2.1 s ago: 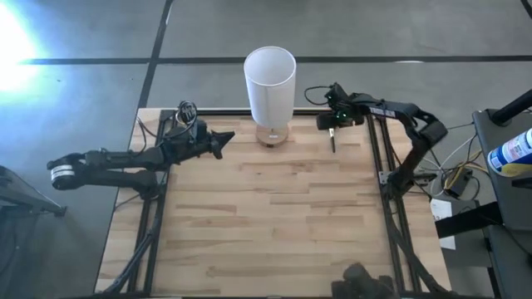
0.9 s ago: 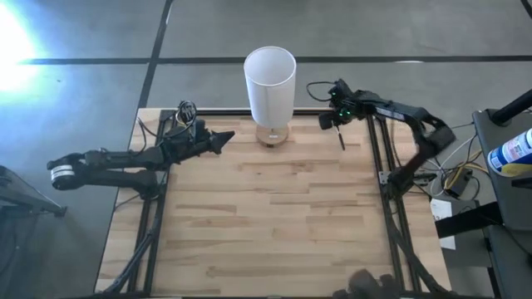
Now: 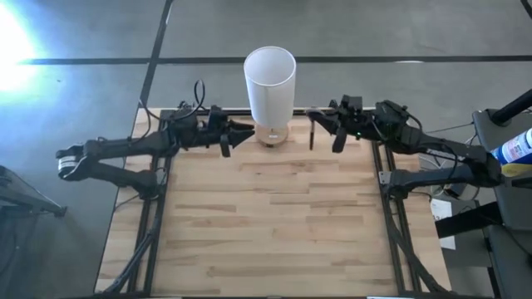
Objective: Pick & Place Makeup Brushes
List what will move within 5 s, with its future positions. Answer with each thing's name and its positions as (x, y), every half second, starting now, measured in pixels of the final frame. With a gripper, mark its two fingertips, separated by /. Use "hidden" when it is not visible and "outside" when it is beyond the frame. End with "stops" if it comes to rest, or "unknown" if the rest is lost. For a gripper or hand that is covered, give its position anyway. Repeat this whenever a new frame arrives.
black makeup brush: (313, 129) (281, 116) (271, 117) (270, 117) (253, 110) (231, 101) (198, 91) (184, 99) (187, 105) (188, 108) (187, 115)
robot's left gripper: (253, 128)/(254, 132) (263, 115)/(265, 120) (269, 110)/(271, 115) (274, 112)/(275, 118) (266, 105)/(267, 107) (236, 101)/(237, 103) (194, 86)/(197, 85) (181, 95)/(184, 95) (182, 101)/(185, 101) (182, 103)/(189, 102) (179, 95)/(187, 94)
robot's right gripper: (312, 115)/(312, 115) (280, 102)/(280, 101) (267, 102)/(267, 102) (267, 104)/(267, 104) (268, 105)/(268, 103) (277, 107)/(277, 105) (277, 107)/(277, 107) (277, 102)/(277, 102) stops

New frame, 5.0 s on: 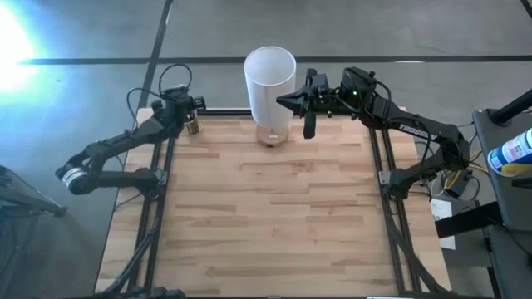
robot's left gripper: (179, 95)/(187, 94) (185, 103)/(185, 103) (187, 107)/(187, 107) (187, 88)/(190, 87) (186, 97)/(186, 97) (196, 90)/(196, 90) (236, 115)/(236, 115) (235, 138)/(235, 138) (232, 151)/(232, 151) (220, 163)/(220, 163) (216, 169)/(216, 169)
robot's right gripper: (278, 100)/(278, 100) (278, 100)/(278, 100) (278, 100)/(278, 100) (278, 100)/(278, 100) (277, 101)/(277, 101) (278, 107)/(278, 107) (291, 126)/(291, 126) (321, 145)/(321, 145) (329, 155)/(329, 155) (338, 154)/(338, 154) (339, 156)/(339, 156)

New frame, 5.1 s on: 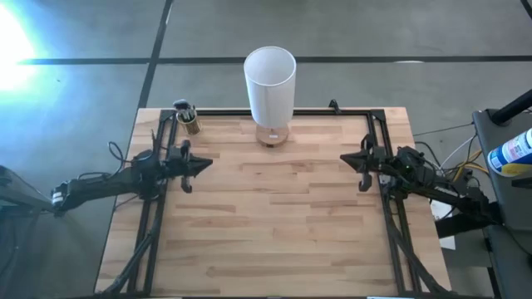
robot's right gripper: (340, 157)/(340, 157) (339, 158)/(339, 158) (337, 159)/(337, 159) (334, 161)/(334, 161) (332, 164)/(332, 164) stops

